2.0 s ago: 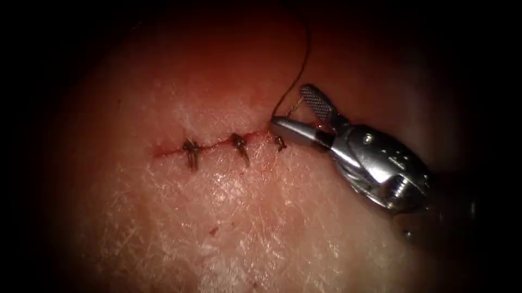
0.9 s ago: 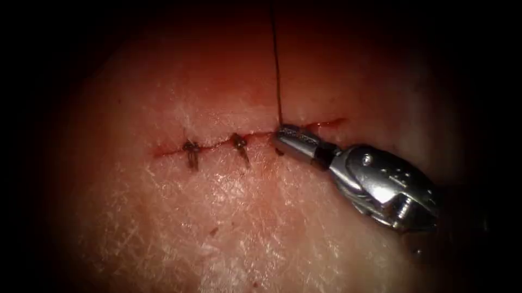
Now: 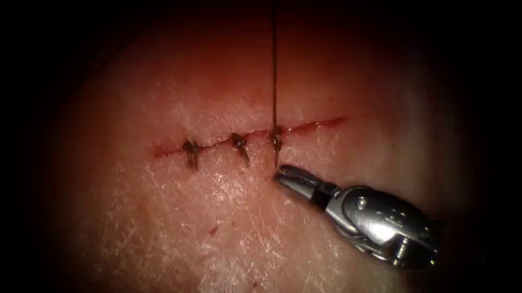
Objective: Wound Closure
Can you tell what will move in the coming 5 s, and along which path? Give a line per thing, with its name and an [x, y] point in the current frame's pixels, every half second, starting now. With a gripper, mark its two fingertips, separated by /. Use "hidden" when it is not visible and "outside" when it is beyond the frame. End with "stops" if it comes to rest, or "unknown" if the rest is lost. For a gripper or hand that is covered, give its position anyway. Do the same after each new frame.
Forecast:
long dark suture thread: [275, 73] [302, 72] [307, 70] [301, 70] [293, 69] [293, 68] [318, 62] hidden hidden hidden hidden
short dark suture tail: [277, 162] [296, 151] [301, 146] [301, 146] [301, 146] [300, 145] [300, 141] [302, 137] [304, 136] stops
left gripper: outside outside outside outside outside outside outside outside outside [264, 14]/[260, 90] [326, 85]/[327, 128]
right gripper: [281, 167]/[276, 177] [343, 165]/[325, 213] [358, 69]/[329, 111] [316, 48]/[286, 86] [264, 51]/[236, 89] [246, 71]/[221, 109] [242, 65]/[219, 105] [278, 66]/[257, 106] [338, 75]/[319, 115] [398, 84]/[381, 124] [421, 95]/[407, 139]

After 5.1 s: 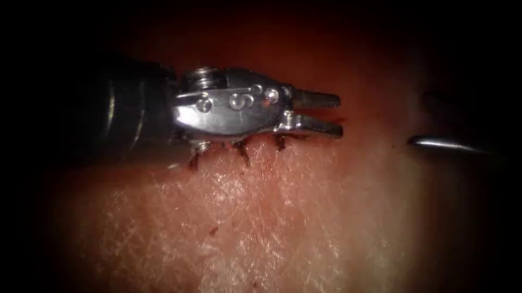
short dark suture tail: [306, 133] [307, 132] [288, 118] [272, 107] [280, 115] [272, 105] stops
left gripper: [338, 101]/[342, 132] [331, 119]/[334, 150] [311, 101]/[313, 121] [294, 87]/[295, 98] [308, 100]/[308, 112] [288, 85]/[288, 97] [294, 90]/[293, 101] [299, 94]/[298, 104] [297, 93]/[297, 103] stops
right gripper: [423, 97]/[409, 142] [409, 100]/[393, 146] [351, 110]/[334, 157] [291, 115]/[273, 164] [263, 116]/[240, 160] [295, 116]/[277, 169] [281, 103]/[258, 150] [268, 91]/[240, 130] [252, 87]/[225, 125] [246, 86]/[219, 123] [245, 83]/[218, 120]

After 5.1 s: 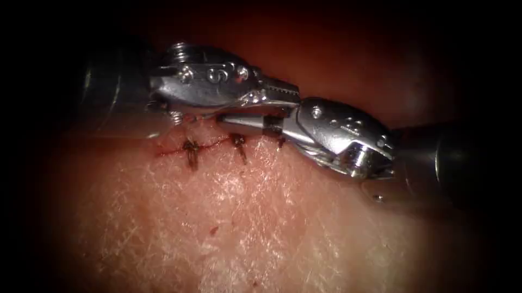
short dark suture tail: [274, 107] hidden hidden hidden [143, 70] [134, 71] [133, 67] stops
left gripper: [299, 89]/[299, 101] [291, 85]/[291, 96] [284, 81]/[284, 92] [207, 64]/[207, 74] [153, 60]/[158, 93] [98, 76]/[109, 131] [51, 92]/[60, 151] [209, 120]/[206, 197] [199, 106]/[200, 176] [200, 110]/[201, 177] [207, 122]/[208, 181]
right gripper: [245, 82]/[218, 119] [246, 86]/[221, 125] [246, 90]/[224, 132] [315, 102]/[296, 150] [358, 109]/[343, 161] [366, 109]/[351, 162] [372, 109]/[357, 161] [391, 98]/[378, 155] [376, 100]/[362, 165] [370, 105]/[356, 170] [363, 106]/[347, 174]

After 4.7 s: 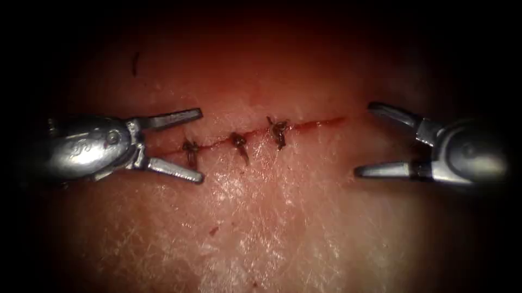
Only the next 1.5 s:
left gripper: [201, 113]/[202, 178] [212, 127]/[211, 182] [189, 133]/[187, 178] [179, 124]/[179, 170]
right gripper: [369, 107]/[354, 172] [360, 106]/[342, 175] [348, 118]/[334, 187] [350, 120]/[335, 185]

